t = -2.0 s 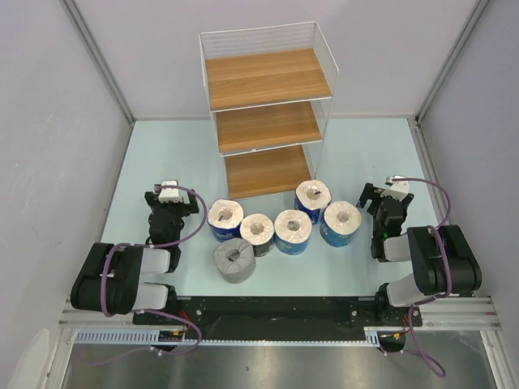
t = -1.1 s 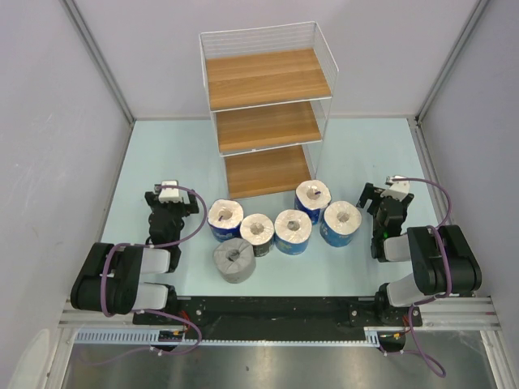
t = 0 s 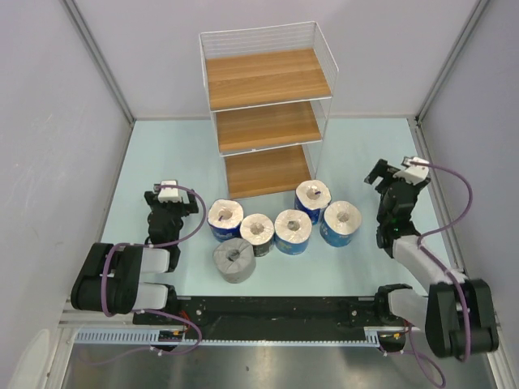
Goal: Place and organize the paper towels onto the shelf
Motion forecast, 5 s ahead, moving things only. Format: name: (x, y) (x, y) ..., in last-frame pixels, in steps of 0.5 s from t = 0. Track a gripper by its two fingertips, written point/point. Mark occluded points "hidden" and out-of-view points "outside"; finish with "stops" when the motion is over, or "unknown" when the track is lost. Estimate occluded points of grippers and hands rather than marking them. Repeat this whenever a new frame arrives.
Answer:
dark blue wrapped paper roll: (312, 201) (312, 201) (312, 201) (312, 201) (312, 201) (311, 202) (305, 196) (291, 187) (289, 176) (288, 172) (289, 170)
robot's right gripper: (378, 164)/(406, 175) (370, 149)/(398, 159) (341, 172)/(368, 177) (320, 188)/(345, 188) (313, 194)/(338, 194) (312, 194)/(326, 193) (310, 189)/(321, 188) (296, 179)/(308, 179) (296, 169)/(307, 171) (287, 162)/(312, 168) (279, 164)/(306, 166)

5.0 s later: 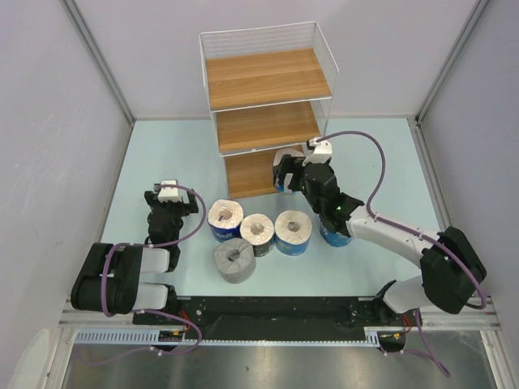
dark blue wrapped paper roll: (225, 220) (225, 220) (225, 220) (225, 220) (230, 217) (243, 209) (270, 195) (259, 182) stops
robot's right gripper: (274, 168)/(301, 168) (241, 211)/(265, 202) (223, 215)/(246, 205) (225, 213)/(248, 205) (230, 210)/(239, 207) (250, 201)/(260, 199) (277, 188)/(287, 188) (265, 175)/(275, 176) (265, 174)/(276, 175) (257, 173)/(277, 175) (270, 189)/(295, 191)

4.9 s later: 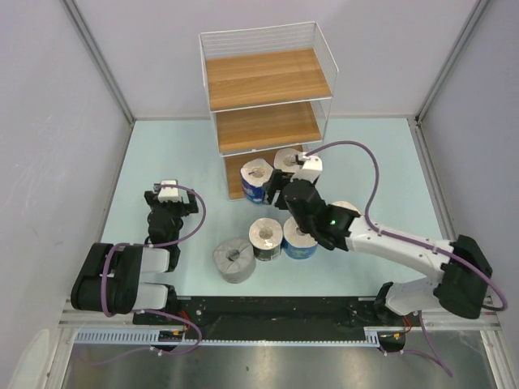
light blue wrapped paper roll: (302, 237) (302, 237) (302, 237) (302, 237) (306, 234) (310, 179) (312, 114) (302, 70) (297, 64) (293, 57) (295, 53)
robot's right gripper: (265, 185)/(288, 187) (299, 222)/(325, 226) (305, 226)/(327, 231) (302, 230)/(322, 234) (311, 230)/(323, 231) (320, 177)/(333, 177) (323, 109)/(338, 109) (312, 63)/(328, 63) (306, 59)/(321, 59) (299, 48)/(326, 49) (291, 39)/(318, 40)

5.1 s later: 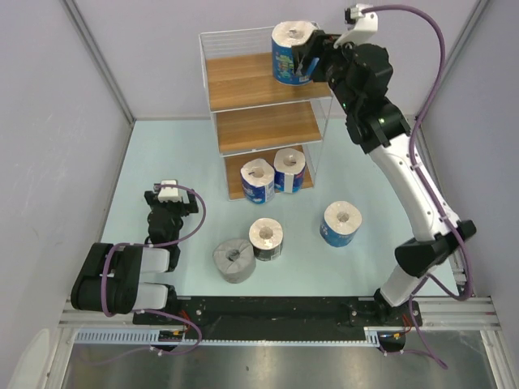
light blue wrapped paper roll: (341, 224) (341, 224) (341, 224) (341, 224) (341, 224) (339, 223) (336, 223) (300, 183) (257, 133) (248, 85) (251, 71)
robot's right gripper: (293, 47)/(320, 48) (359, 141)/(385, 149) (354, 204)/(377, 217) (348, 211)/(368, 222) (346, 217)/(361, 225) (345, 217)/(359, 224) (344, 217)/(356, 222) (307, 178)/(319, 178) (261, 110)/(276, 107) (254, 70)/(271, 67) (261, 51)/(277, 50)

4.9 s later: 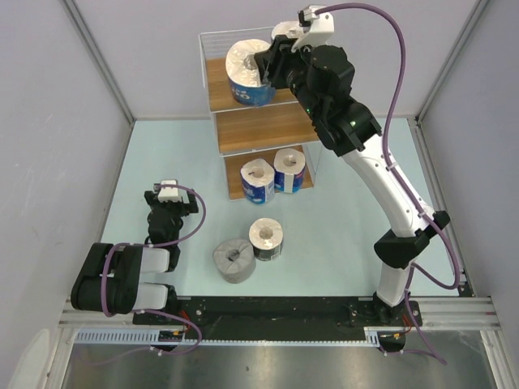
black wrapped paper roll: (266, 239) (266, 239) (266, 239) (266, 239) (266, 239) (266, 239) (268, 241) (273, 194) (272, 140) (258, 127) (254, 124)
robot's right gripper: (259, 54)/(275, 53) (259, 45)/(274, 46) (257, 39)/(282, 38) (266, 178)/(292, 171) (267, 224)/(294, 220) (265, 231)/(289, 228) (271, 233)/(282, 231) (283, 189)/(295, 188) (282, 135)/(294, 136) (268, 120)/(280, 120) (262, 114)/(280, 115)

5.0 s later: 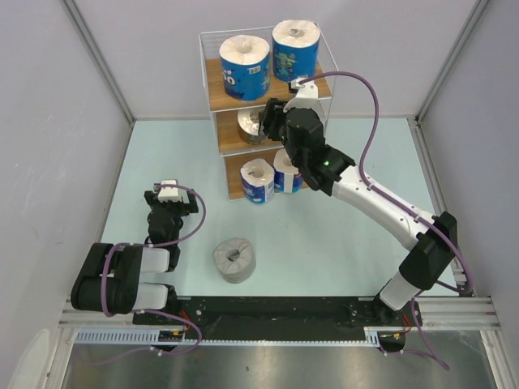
grey wrapped paper roll: (234, 260) (234, 260) (234, 260) (234, 260) (234, 260) (241, 249) (261, 199) (289, 136) (288, 125) (287, 120) (285, 120)
robot's right gripper: (262, 113)/(281, 114) (261, 119)/(285, 119) (242, 212)/(268, 203) (236, 247)/(259, 236) (233, 256)/(255, 245) (242, 251)/(252, 246) (296, 166)/(307, 167) (301, 130)/(313, 131) (298, 120)/(309, 121) (295, 115)/(310, 117) (287, 116)/(311, 118)

